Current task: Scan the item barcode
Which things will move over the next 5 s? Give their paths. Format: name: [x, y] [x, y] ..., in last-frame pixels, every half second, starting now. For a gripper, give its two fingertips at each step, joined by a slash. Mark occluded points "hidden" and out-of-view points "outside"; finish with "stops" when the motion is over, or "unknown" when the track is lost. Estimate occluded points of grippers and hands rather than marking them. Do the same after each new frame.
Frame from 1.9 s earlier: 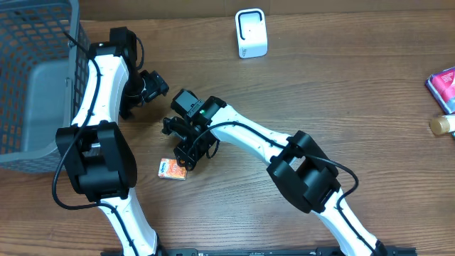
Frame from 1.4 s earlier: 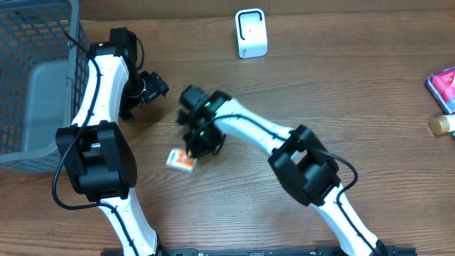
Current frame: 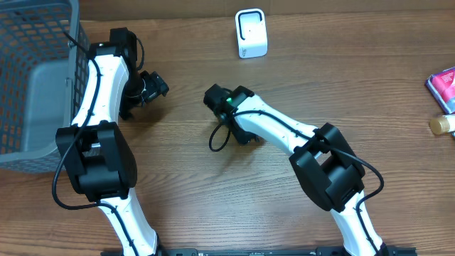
small orange and white box: hidden hidden [240, 123] [234, 138] [242, 136] [250, 134] [255, 108] [261, 88] [266, 77] [272, 59] [262, 25]
robot's right gripper: [254, 132]/[268, 122] [267, 122]/[268, 122] [226, 120]/[226, 120] [248, 132]/[251, 133] [273, 120]/[288, 123] [250, 134]/[263, 131] [250, 128]/[250, 128] [278, 82]/[278, 82] [276, 76]/[276, 76] [283, 72]/[283, 72] [287, 15]/[287, 15]

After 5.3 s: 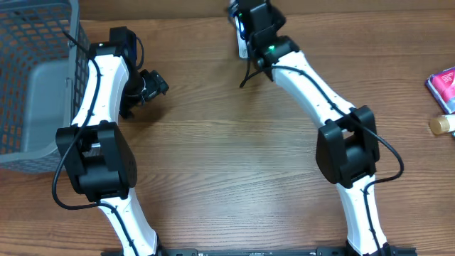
small orange and white box: [236, 11] [238, 11] [383, 51] hidden hidden hidden hidden hidden hidden hidden hidden
robot's right gripper: [264, 14]/[264, 14] [266, 20]/[266, 20] [385, 21]/[385, 21] outside outside outside [414, 101]/[447, 134] [381, 119]/[411, 147] [348, 119]/[381, 134] [327, 147]/[358, 145] [328, 148]/[360, 141]

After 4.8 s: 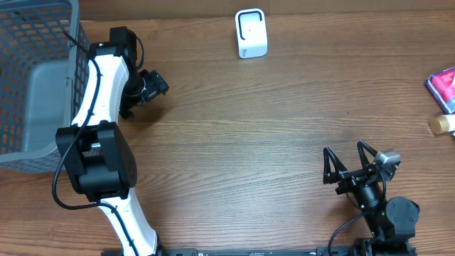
robot's left gripper: [135, 116]/[161, 96] [135, 116]/[161, 96] [135, 115]/[161, 96] [135, 115]/[161, 96] [135, 115]/[161, 96] [135, 117]/[161, 98] [152, 71]/[186, 60] [159, 95]/[195, 98] [140, 139]/[178, 143] [132, 152]/[169, 151] [122, 154]/[159, 149]
robot's right gripper: [326, 149]/[357, 142] [331, 147]/[366, 141] [345, 143]/[383, 143] stops

